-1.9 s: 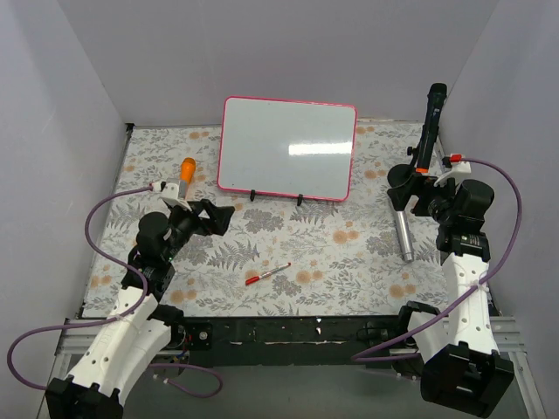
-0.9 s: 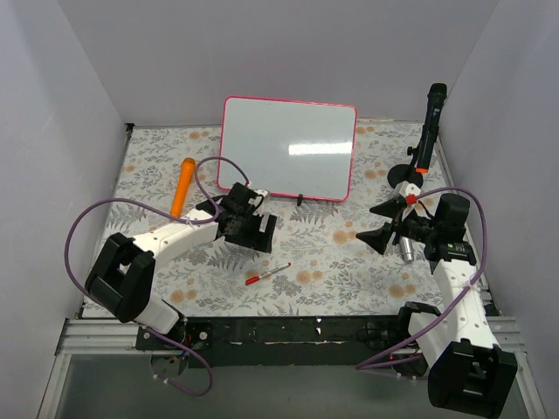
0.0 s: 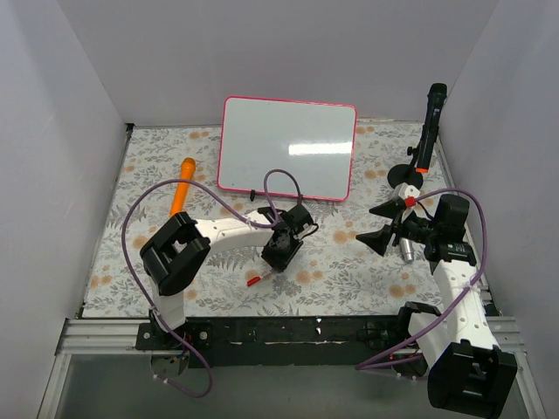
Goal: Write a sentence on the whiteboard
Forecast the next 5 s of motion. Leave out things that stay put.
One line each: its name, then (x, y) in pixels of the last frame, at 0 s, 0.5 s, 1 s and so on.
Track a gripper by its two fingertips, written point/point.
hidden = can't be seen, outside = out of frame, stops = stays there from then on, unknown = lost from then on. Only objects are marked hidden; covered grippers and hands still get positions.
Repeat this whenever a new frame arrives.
white marker: (271, 271) (287, 256) (321, 218) (337, 208) (342, 209) (338, 215) (334, 234) (330, 248) stops
red marker cap: (253, 281) (275, 270) (319, 239) (340, 231) (346, 231) (348, 234) (348, 246) (348, 256) stops
robot's left gripper: (273, 266)/(280, 270) (284, 256)/(287, 257) (324, 202)/(327, 203) (338, 201)/(340, 201) (342, 202)/(344, 202) (291, 190)/(312, 189) (297, 227)/(312, 231) (323, 241)/(338, 246) (329, 247)/(336, 251) stops
robot's right gripper: (356, 234)/(369, 210) (356, 236)/(367, 211) (342, 245)/(350, 223) (338, 239)/(347, 224) (341, 230)/(341, 230) (343, 232)/(343, 232) (339, 254)/(339, 254) stops

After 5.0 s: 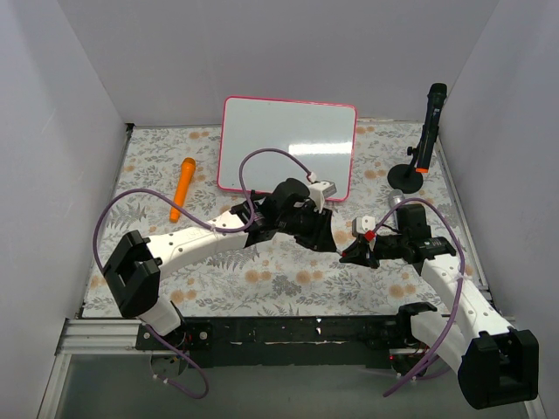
white marker: (329, 247) (329, 247) (329, 247) (286, 220) (257, 216) (240, 212) (235, 210) (228, 207) stops
red marker cap: (347, 256) (347, 256) (347, 256) (353, 252) (361, 244) hidden (363, 227) stops
robot's left gripper: (330, 246)/(336, 249) (332, 249)/(337, 251) (332, 250)/(335, 251) (282, 214)/(285, 215) (256, 215)/(258, 217) (238, 213)/(241, 214) (235, 210)/(237, 212) (227, 207)/(230, 208) stops
robot's right gripper: (339, 257)/(339, 256) (338, 257)/(338, 256) (339, 257)/(339, 257) (346, 252)/(346, 252) (359, 244)/(359, 244) (360, 231)/(364, 226) (358, 224)/(365, 217) (349, 181)/(364, 172) (346, 150)/(359, 147) (339, 146)/(347, 145) (336, 141)/(340, 141)

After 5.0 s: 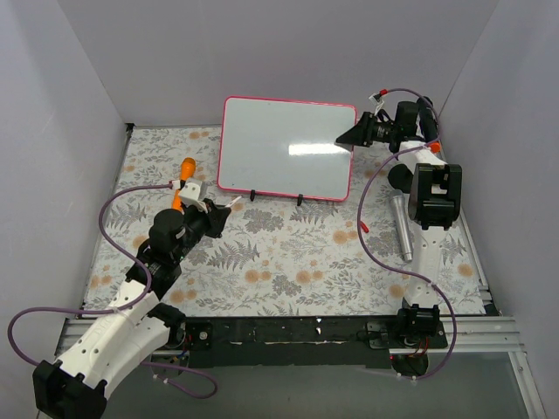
white marker: (226, 207) (226, 206) (224, 204) (222, 201) (236, 214) (238, 227) stops
pink-framed whiteboard: (287, 148) (282, 148) (278, 151) (282, 164) (310, 203) (313, 207) (309, 218) stops
robot's left gripper: (226, 207)/(229, 208) (226, 207)/(229, 208) (223, 205)/(226, 205) (221, 201)/(224, 201) (230, 216)/(232, 217) (235, 228)/(236, 230) stops
robot's right gripper: (336, 140)/(339, 140) (330, 139)/(330, 139) (326, 132)/(326, 132) (337, 151)/(337, 151) (368, 197)/(368, 197) (372, 203)/(372, 203) (370, 224)/(370, 224) (369, 229)/(369, 229) stops

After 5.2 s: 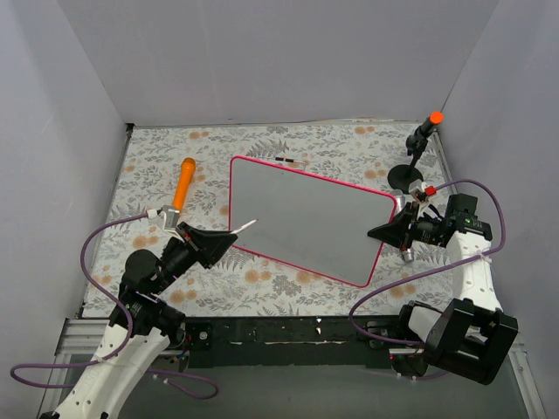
white marker: (237, 230) (236, 231) (235, 231) (234, 229) (233, 226) (233, 222) (230, 219) (228, 214) (229, 212) (229, 211) (228, 206)
robot's left gripper: (234, 232)/(236, 233) (233, 233)/(235, 234) (232, 232)/(234, 233) (231, 231)/(233, 232) (231, 227)/(233, 228) (230, 223)/(232, 224) (229, 220)/(231, 221) (226, 216)/(228, 216) (227, 212)/(229, 213) stops

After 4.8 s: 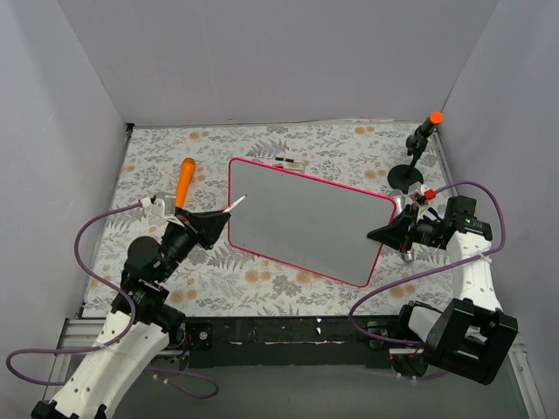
white marker: (227, 209) (230, 202) (225, 193) (229, 193) (231, 197) (220, 189) (214, 198) (241, 199) (238, 194) (229, 188) (224, 188)
robot's left gripper: (226, 211)/(228, 211) (226, 204)/(229, 205) (221, 192)/(223, 193) (227, 195)/(228, 196) (227, 198)/(229, 199) (217, 190)/(219, 192) (213, 199)/(216, 200) (236, 197)/(239, 197) (236, 193)/(240, 193) (228, 186)/(232, 186) (221, 188)/(224, 189)

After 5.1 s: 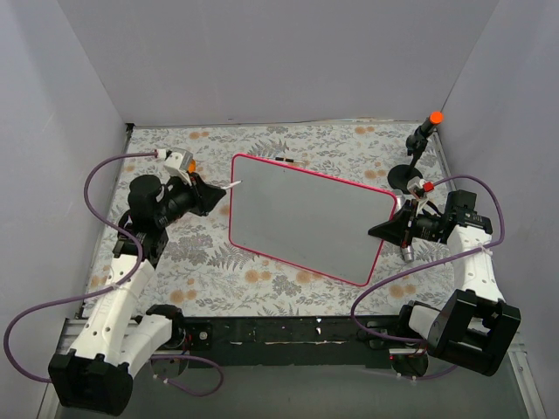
white marker: (223, 189) (226, 187) (228, 182) (229, 177) (230, 177) (230, 179) (229, 184) (229, 194) (229, 185) (231, 184) (232, 179)
robot's left gripper: (222, 189)/(225, 190) (226, 187)/(228, 189) (226, 183)/(228, 184) (226, 178)/(228, 180) (228, 178)/(230, 179) (228, 179)/(230, 180) (227, 185)/(229, 186) (228, 196)/(230, 197) (227, 186)/(229, 187) (229, 186)/(231, 187) (230, 179)/(232, 180)

